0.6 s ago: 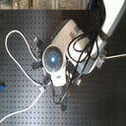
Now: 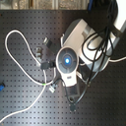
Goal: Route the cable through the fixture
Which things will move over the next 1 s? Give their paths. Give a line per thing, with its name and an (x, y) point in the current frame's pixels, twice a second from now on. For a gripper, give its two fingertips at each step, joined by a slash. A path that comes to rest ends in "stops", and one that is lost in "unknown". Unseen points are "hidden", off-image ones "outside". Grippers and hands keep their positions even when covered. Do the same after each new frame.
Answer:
robot's right gripper: (65, 62)/(65, 61) (63, 60)/(63, 59) (62, 58)/(62, 56)

